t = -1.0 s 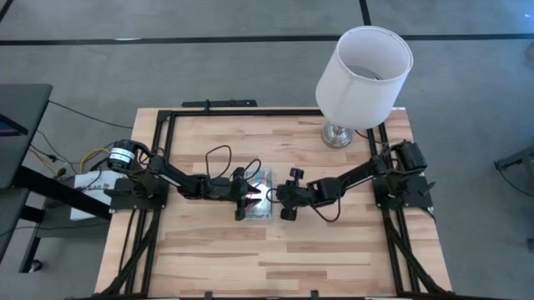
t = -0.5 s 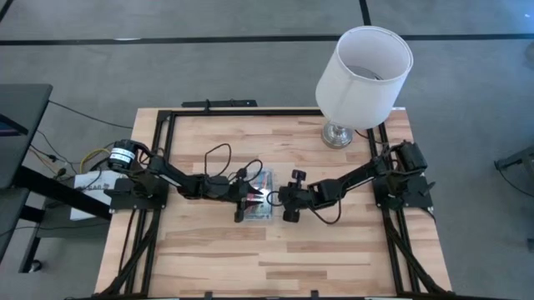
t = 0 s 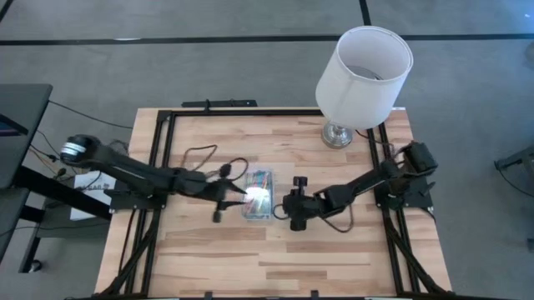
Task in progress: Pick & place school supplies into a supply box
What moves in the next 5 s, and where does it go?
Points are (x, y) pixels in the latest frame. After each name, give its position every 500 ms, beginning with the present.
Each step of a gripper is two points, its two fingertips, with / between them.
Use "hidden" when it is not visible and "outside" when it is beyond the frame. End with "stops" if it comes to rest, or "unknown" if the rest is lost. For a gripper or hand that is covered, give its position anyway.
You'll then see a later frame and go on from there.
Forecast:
robot's left gripper: (250, 193)/(249, 202) (207, 169)/(207, 178) (202, 162)/(204, 170) (204, 165)/(206, 173) (206, 165)/(207, 173) (206, 168)/(207, 176) (206, 166)/(207, 175) (208, 169)/(208, 177) stops
robot's right gripper: (284, 202)/(284, 197) (293, 197)/(293, 190) (305, 181)/(305, 175) (311, 178)/(311, 172) (318, 175)/(318, 169) (331, 180)/(330, 173) stops

